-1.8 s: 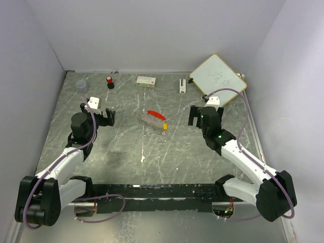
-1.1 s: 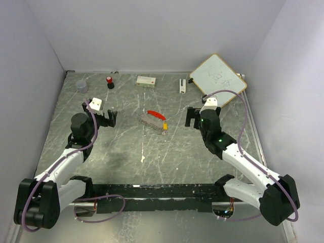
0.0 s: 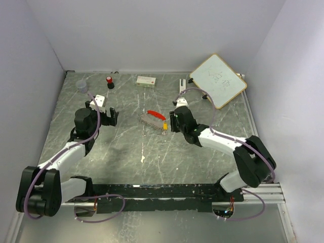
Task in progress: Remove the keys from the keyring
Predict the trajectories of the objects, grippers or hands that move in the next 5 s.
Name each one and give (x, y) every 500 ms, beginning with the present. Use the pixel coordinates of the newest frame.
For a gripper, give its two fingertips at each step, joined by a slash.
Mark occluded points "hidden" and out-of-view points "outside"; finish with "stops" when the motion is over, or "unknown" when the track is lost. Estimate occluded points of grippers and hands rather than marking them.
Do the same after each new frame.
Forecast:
metal keyring holder with red handle: (153, 120) (153, 120) (153, 120) (153, 120) (153, 120) (153, 121) (153, 122) (155, 121) (160, 122) (165, 125) (159, 124)
key with yellow tag: (165, 128) hidden hidden hidden hidden hidden hidden hidden hidden (157, 104) (155, 104)
robot's left gripper: (103, 108)/(118, 113) (101, 108)/(116, 113) (101, 108)/(116, 112) (101, 108)/(116, 112) (101, 108)/(116, 113) (101, 109)/(116, 113) (100, 109)/(116, 113) (105, 108)/(119, 114) (119, 111)/(130, 121) (138, 115)/(146, 129) (144, 114)/(152, 128)
robot's right gripper: (171, 123)/(175, 122) (162, 129)/(167, 127) (162, 123)/(167, 122) (163, 124)/(169, 123) (163, 127)/(170, 125) (165, 127)/(168, 127) (166, 127)/(169, 127) (164, 117)/(166, 116) (159, 109)/(162, 108) (157, 105)/(160, 104) (155, 106)/(157, 105)

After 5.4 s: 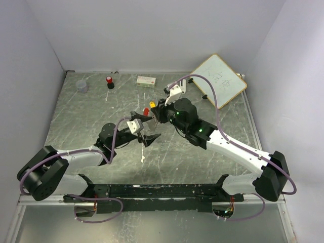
metal keyring holder with red handle: (150, 119) (155, 126) (152, 126) (151, 126) (148, 124) (142, 120) hidden hidden hidden (142, 123) (144, 126)
key with yellow tag: (153, 106) (149, 108) (147, 109) (144, 109) (146, 108) (150, 107) hidden hidden hidden hidden hidden
robot's left gripper: (153, 118)/(161, 134) (152, 115)/(161, 130) (152, 115)/(161, 129) (153, 121)/(157, 126) (154, 123)/(155, 125) (146, 114)/(147, 115) (136, 111)/(137, 112) (140, 111)/(141, 112) (147, 120)/(148, 121) (145, 120)/(145, 122) (147, 124)/(148, 125)
robot's right gripper: (153, 108)/(155, 107) (149, 111)/(152, 109) (146, 111)/(149, 110) (144, 112)/(147, 110) (144, 111)/(147, 110) (150, 109)/(153, 108) (157, 110)/(166, 107) (154, 125)/(163, 118) (152, 127)/(160, 118) (150, 132)/(156, 123) (146, 133)/(152, 124)

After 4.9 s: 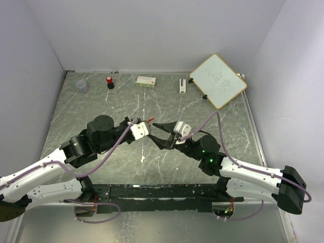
metal keyring holder with red handle: (143, 126) (145, 127) (145, 127) (145, 127) (145, 125) (152, 117) hidden (142, 132) (151, 130) (154, 136) (150, 134)
key with yellow tag: hidden hidden hidden (148, 126) (150, 122) (158, 109) hidden hidden hidden hidden hidden
robot's left gripper: (146, 123)/(147, 124) (147, 125)/(148, 127) (147, 125)/(148, 127) (147, 126)/(147, 127) (145, 124)/(146, 125) (136, 110)/(148, 126) (127, 101)/(141, 112) (125, 109)/(134, 116) (139, 119)/(145, 128) (139, 121)/(143, 128) (150, 126)/(153, 132)
robot's right gripper: (147, 133)/(152, 124) (146, 134)/(151, 124) (146, 132)/(151, 123) (144, 128)/(145, 127) (149, 123)/(150, 122) (162, 105)/(162, 105) (158, 110)/(158, 110) (155, 122)/(156, 121) (156, 123)/(157, 122) (156, 125)/(157, 124) (156, 125)/(156, 125)

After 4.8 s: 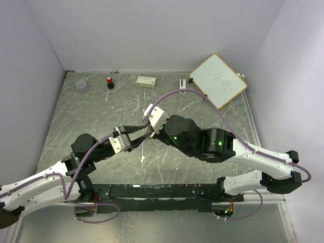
robot's left gripper: (149, 126)/(152, 132) (151, 124)/(154, 130) (152, 125)/(154, 129) (150, 124)/(152, 130) (150, 125)/(152, 129) (152, 127)/(152, 127) (148, 124)/(148, 124) (147, 122)/(147, 122) stops
robot's right gripper: (156, 125)/(156, 124) (154, 127)/(155, 126) (154, 127)/(154, 126) (153, 128)/(154, 127) (152, 129)/(153, 128) (152, 128)/(153, 127) (153, 124)/(154, 123) (152, 122)/(153, 121) (151, 123)/(152, 122) (149, 126)/(149, 125) (151, 120)/(152, 119)

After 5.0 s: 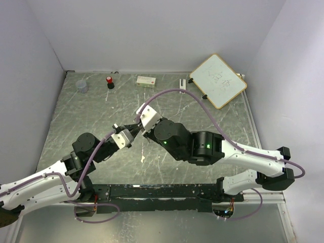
metal keyring holder with red handle: hidden (165, 116) (167, 114) (165, 122) (162, 123) (156, 123) (155, 124) (156, 124) stops
key with yellow tag: hidden (167, 112) hidden (164, 109) (162, 112) (161, 112) (160, 113) (160, 114) stops
robot's left gripper: (145, 121)/(145, 121) (138, 114)/(147, 126) (126, 108)/(134, 115) (133, 108)/(140, 117) (145, 105)/(151, 113) (151, 107)/(155, 113) (154, 108)/(157, 114) (156, 109)/(159, 114) (157, 110)/(160, 114) (158, 110)/(160, 113) (161, 113)/(161, 113)
robot's right gripper: (151, 120)/(152, 119) (162, 111)/(163, 110) (168, 106)/(168, 105) (165, 109)/(166, 108) (162, 112)/(163, 111) (162, 112)/(162, 111) stops

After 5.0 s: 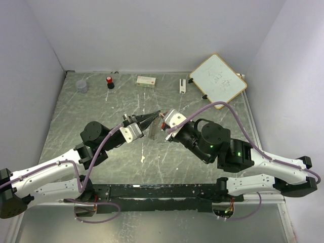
metal keyring holder with red handle: (157, 126) (155, 124) (152, 126) (158, 125) (165, 124) (153, 131) (151, 131) (156, 130) (156, 129) (158, 127) (157, 124)
robot's left gripper: (161, 113)/(161, 113) (157, 109)/(157, 109) (151, 108)/(151, 108) (146, 111)/(146, 111) (144, 115)/(145, 116) (149, 112)/(153, 117) (151, 111)/(155, 117) (154, 112)/(157, 116) (158, 113)/(160, 117) (163, 116)/(163, 116) (152, 113)/(152, 113)
robot's right gripper: (161, 115)/(162, 114) (159, 116)/(160, 115) (158, 116)/(159, 115) (156, 119)/(156, 118) (159, 115)/(160, 114) (159, 115)/(160, 114) (159, 116)/(159, 115) (158, 116)/(159, 115) (158, 116)/(159, 116) (161, 115)/(161, 114) (161, 115)/(162, 114)

